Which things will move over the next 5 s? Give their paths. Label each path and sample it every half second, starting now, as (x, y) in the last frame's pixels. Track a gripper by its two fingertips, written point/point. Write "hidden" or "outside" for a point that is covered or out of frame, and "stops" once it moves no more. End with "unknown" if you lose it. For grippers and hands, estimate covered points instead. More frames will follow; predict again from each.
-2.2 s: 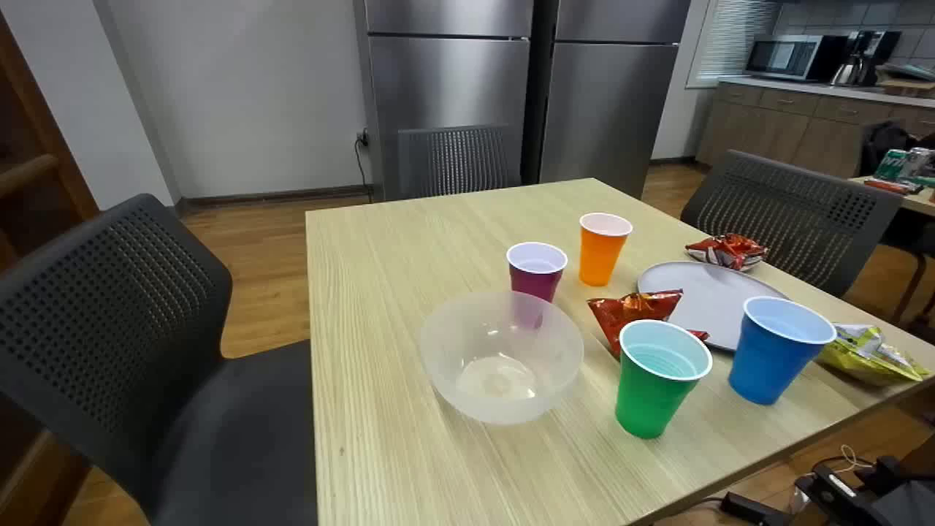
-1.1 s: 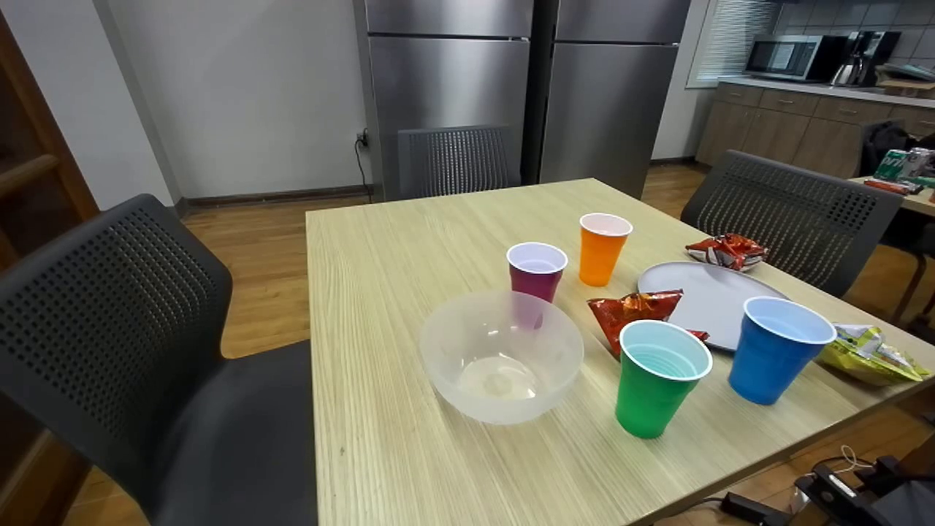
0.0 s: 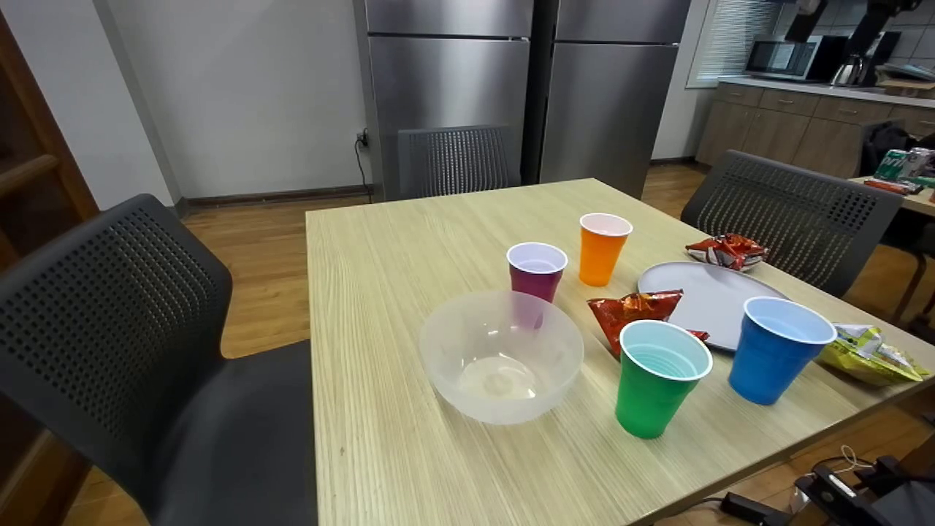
gripper: (850, 52)/(799, 42) (845, 54)/(795, 45) (845, 54)/(795, 45) (845, 54)/(795, 45) (841, 58)/(790, 49) (781, 91)/(732, 84) (727, 130)/(681, 127) (696, 161)/(651, 161) (685, 189)/(641, 193) (674, 207)/(632, 213) (663, 215)/(621, 222)

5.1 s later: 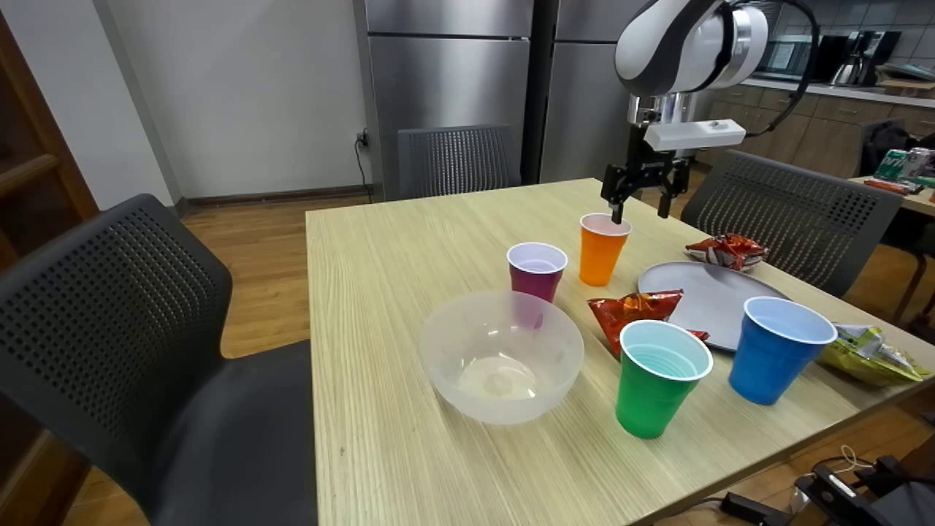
orange plastic cup: (602, 248) (603, 248) (604, 248) (608, 243) (614, 222) (636, 202) (661, 225) (676, 243) (686, 258) stops
gripper: (660, 217)/(619, 224) (649, 223)/(616, 228) (636, 229)/(626, 231) (631, 224)/(629, 225) (631, 199)/(628, 199) (663, 179)/(660, 179) (694, 200)/(691, 199) (704, 225)/(701, 224) (713, 238)/(702, 236) (738, 232)/(699, 226) (762, 203)/(710, 193)

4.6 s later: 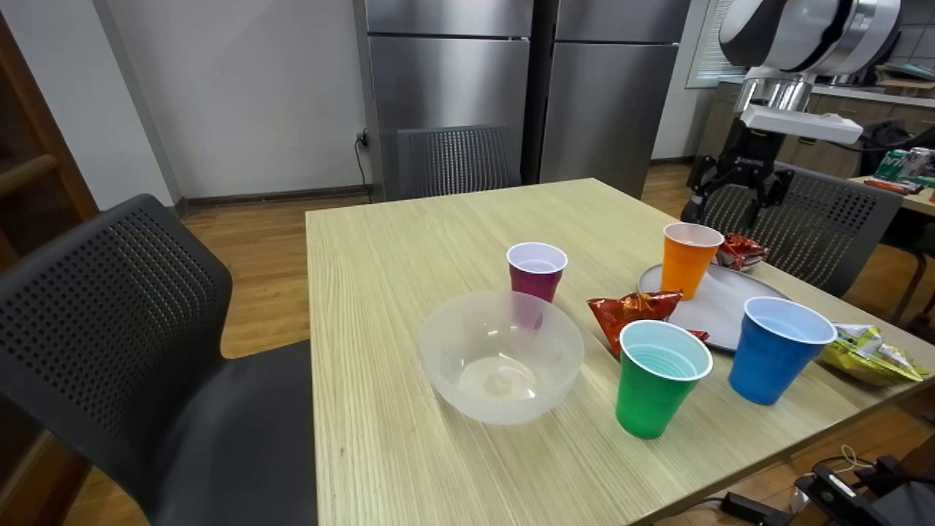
gripper: (744, 228)/(700, 220) (765, 197)/(713, 186) (779, 180)/(726, 165) (780, 178)/(729, 160) (756, 193)/(710, 174) (739, 210)/(696, 193) (738, 224)/(696, 207) (747, 234)/(705, 216) (743, 244)/(700, 226) (726, 242)/(705, 233) (715, 238)/(714, 238)

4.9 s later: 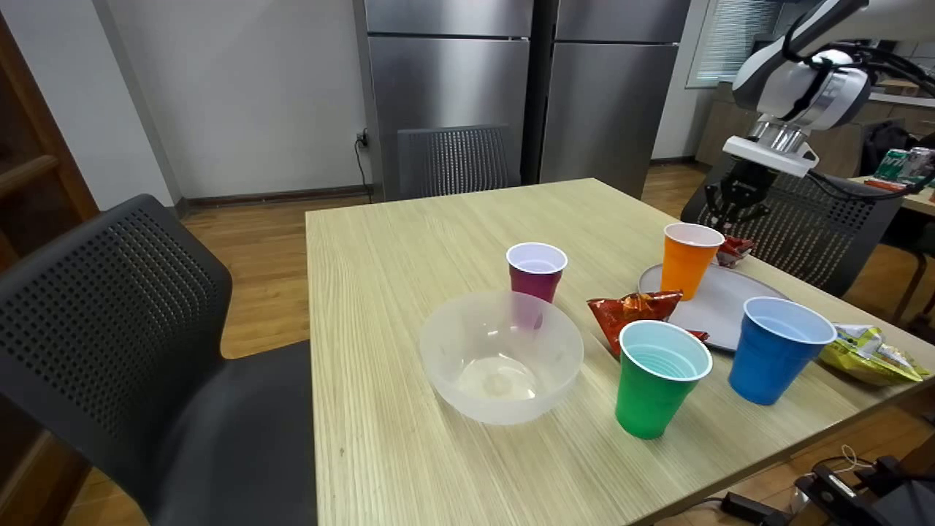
red Doritos chip bag: (719, 248) (719, 247) (714, 225) (717, 187) (709, 167) (678, 183) (647, 200) (610, 234) (584, 281) (561, 310) (537, 339)
gripper: (714, 238)/(714, 238) (716, 237)/(715, 237) (718, 208)/(718, 208) (720, 167)/(719, 167) (709, 145)/(709, 145) (684, 149)/(683, 149) (640, 173)/(640, 173) (599, 206)/(598, 206) (571, 252)/(570, 252) (549, 293)/(549, 294) (520, 305)/(519, 305)

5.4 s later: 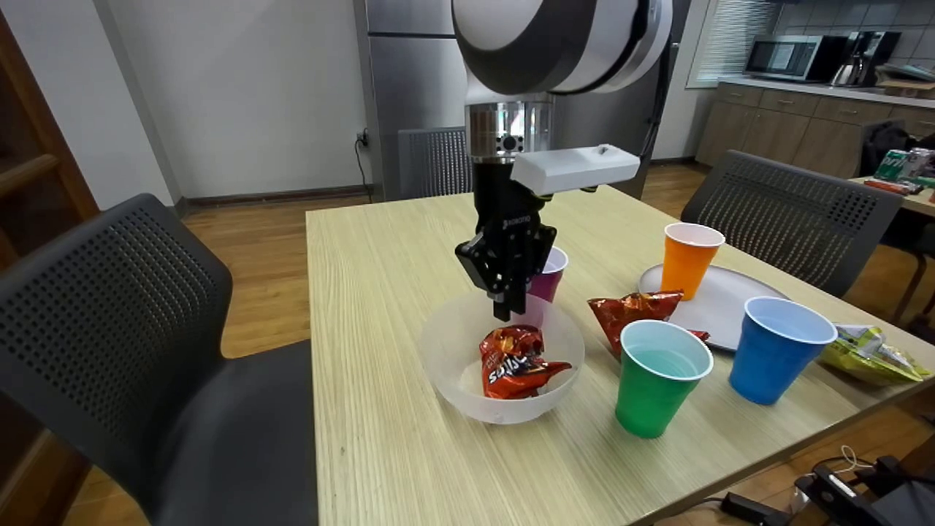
gripper: (515, 312)/(503, 318) (540, 274)/(500, 291) (592, 210)/(547, 224) (622, 190)/(579, 201) (623, 190)/(579, 202) (623, 190)/(580, 202) (623, 190)/(580, 202) (623, 190)/(580, 202) (623, 190)/(580, 202) (623, 190)/(580, 202) (613, 198)/(570, 210)

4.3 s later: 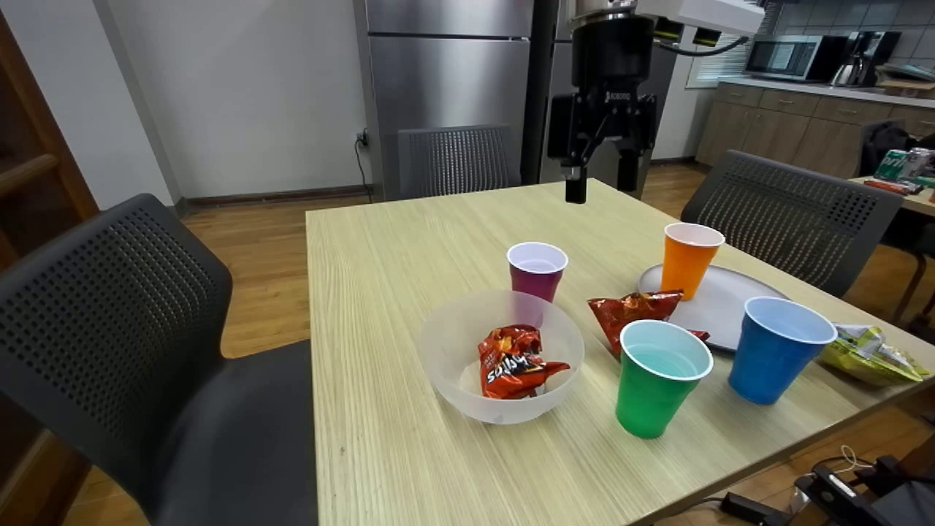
purple plastic cup: (535, 283) (535, 283) (535, 283) (535, 283) (535, 283) (535, 283) (535, 283) (533, 279) (531, 274) (534, 260) (557, 211)
gripper: (623, 190)/(580, 202) (619, 195)/(576, 207) (594, 209)/(551, 221) (564, 225)/(521, 237) (540, 242)/(497, 253) (527, 258)/(484, 269) (525, 265)/(492, 275) (513, 274)/(505, 277) (514, 267)/(511, 268) (516, 242)/(514, 243) (536, 192)/(533, 193)

